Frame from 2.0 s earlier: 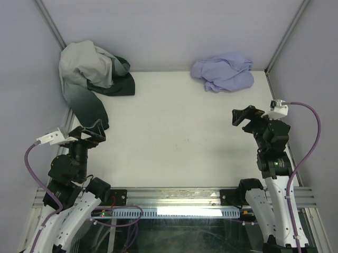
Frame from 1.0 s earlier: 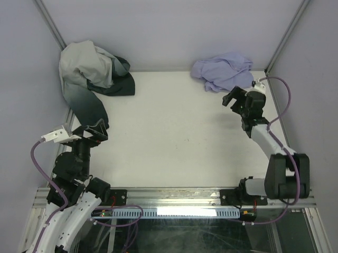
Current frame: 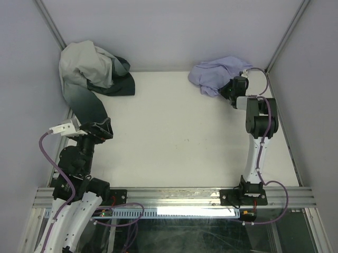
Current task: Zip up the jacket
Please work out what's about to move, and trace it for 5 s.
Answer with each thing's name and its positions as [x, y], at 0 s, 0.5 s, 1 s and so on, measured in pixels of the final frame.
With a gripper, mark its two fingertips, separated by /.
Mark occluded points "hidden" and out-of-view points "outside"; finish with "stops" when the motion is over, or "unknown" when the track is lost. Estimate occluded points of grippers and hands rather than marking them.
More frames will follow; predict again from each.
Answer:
lavender jacket: [218, 75] [199, 101] [180, 128] [183, 127] [184, 127] [179, 121] [179, 111] [189, 126] [190, 127] [190, 126] [167, 87]
robot's left gripper: [89, 122]/[108, 117] [105, 121]/[123, 120] [127, 129]/[139, 125] [144, 143]/[155, 137] [137, 147]/[148, 139] [142, 141]/[153, 134] [131, 121]/[143, 117] [140, 130]/[154, 125] [152, 127]/[166, 123] [165, 121]/[165, 121] [135, 56]/[135, 56]
robot's right gripper: [219, 90]/[219, 90] [191, 107]/[191, 107] [178, 129]/[186, 128] [167, 141]/[182, 130] [167, 134]/[175, 123] [177, 98]/[177, 98] [185, 80]/[185, 80] [208, 107]/[221, 107] [203, 129]/[218, 129] [212, 120]/[212, 120] [235, 57]/[235, 57]

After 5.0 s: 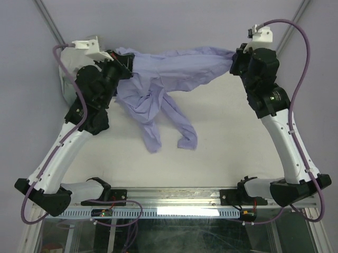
lavender jacket: [165, 84] [169, 109] [178, 115] [177, 116] [177, 116] [177, 116] [177, 115] [177, 115] [177, 113] [176, 114] [175, 115]
robot's left gripper: [133, 55]/[133, 55] [140, 83]/[149, 83] [129, 106]/[140, 102] [147, 131]/[159, 130] [155, 156]/[167, 158] [152, 166]/[163, 169] [158, 167]/[167, 172] [166, 167]/[166, 167] [171, 144]/[171, 145] [146, 138]/[147, 138] [140, 137]/[149, 133]
robot's right gripper: [235, 56]/[235, 56] [233, 74]/[233, 74] [241, 66]/[244, 67] [222, 112]/[234, 114] [219, 126]/[228, 130] [218, 127]/[224, 129] [225, 121]/[225, 121] [232, 120]/[232, 120] [244, 90]/[244, 90] [211, 90]/[213, 90] [194, 108]/[204, 108]

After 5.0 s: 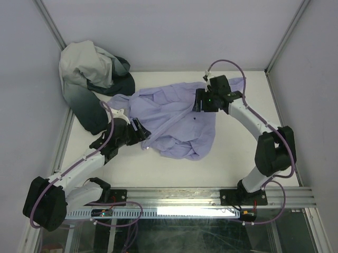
lavender jacket: [175, 115] [178, 116] [188, 117] [187, 118] [190, 118] [197, 118] [192, 123] [189, 123] [189, 123] [187, 123] [177, 120]
robot's left gripper: [140, 136]/[150, 133] [141, 128]/[153, 124] [131, 128]/[144, 121] [125, 132]/[134, 124] [131, 122]/[131, 122] [165, 119]/[165, 119] [158, 139]/[168, 138] [123, 134]/[133, 126] [122, 133]/[134, 129] [127, 130]/[128, 130] [106, 89]/[106, 89]
robot's right gripper: [193, 110]/[203, 110] [190, 137]/[200, 137] [221, 128]/[234, 133] [214, 125]/[228, 128] [213, 129]/[226, 131] [212, 128]/[225, 130] [208, 129]/[221, 130] stops

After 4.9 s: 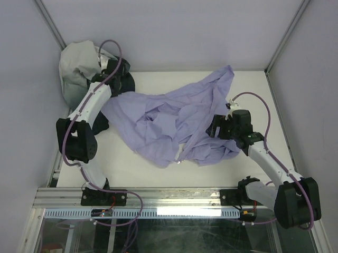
lavender jacket: [178, 121] [173, 118] [183, 123] [185, 128] [183, 130] [183, 131] [183, 128] [179, 123] [180, 122] [179, 123] [183, 124]
robot's left gripper: [109, 96]/[109, 96] [122, 81]/[122, 81] [175, 142]/[175, 142] [178, 144]/[186, 146] [139, 123]/[152, 119] [134, 121]/[146, 115] [141, 117]/[141, 117] [121, 111]/[122, 111] [115, 113]/[124, 107] [154, 127]/[164, 125] [141, 141]/[150, 138]
robot's right gripper: [207, 131]/[219, 132] [206, 132]/[219, 132] [206, 132]/[219, 133] [203, 132]/[215, 133] [176, 110]/[187, 107] [162, 105]/[171, 103] [177, 96]/[177, 96] [184, 81]/[185, 82] [193, 106]/[200, 108] [198, 144]/[206, 145] [222, 140]/[231, 145]

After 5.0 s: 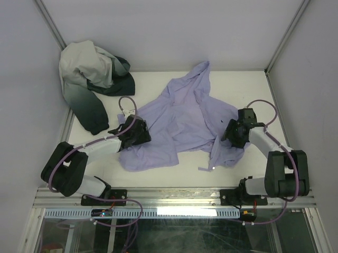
lavender jacket: [183, 124] [183, 124] [183, 124] [180, 126] [178, 126] [178, 126] [178, 126] [177, 125] [174, 123] stops
robot's left gripper: [140, 140]/[150, 138] [148, 134]/[158, 132] [153, 135]/[163, 133] [152, 137]/[163, 135] [153, 138]/[164, 136] [154, 138]/[164, 136] [154, 139]/[164, 137] [155, 143]/[165, 141] [156, 144]/[166, 142] [160, 145]/[170, 142] [158, 149]/[167, 146]
robot's right gripper: [222, 140]/[231, 145] [210, 116]/[221, 119] [204, 130]/[214, 133] [187, 132]/[196, 133] [170, 137]/[179, 137] [180, 113]/[190, 112] [192, 105]/[195, 104] [189, 99]/[189, 99] [172, 95]/[176, 95] [188, 121]/[195, 120] [188, 145]/[195, 144]

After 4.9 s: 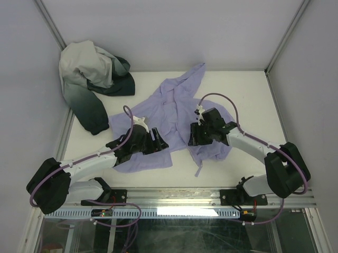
robot's left gripper: [158, 148]/[168, 146] [157, 148]/[167, 145] [158, 148]/[167, 145] [160, 152]/[170, 149] [163, 153]/[172, 151] [166, 154]/[175, 152] [173, 153]/[181, 152] [182, 156]/[188, 154] [185, 156]/[189, 154] [184, 157]/[186, 156] [181, 152]/[181, 152]
robot's right gripper: [189, 144]/[196, 143] [179, 152]/[186, 151] [175, 154]/[182, 152] [189, 158]/[199, 156] [183, 161]/[189, 159] [177, 165]/[182, 163] [190, 153]/[197, 151] [193, 153]/[200, 152] [193, 157]/[197, 156] [188, 157]/[191, 156] [184, 152]/[190, 151]

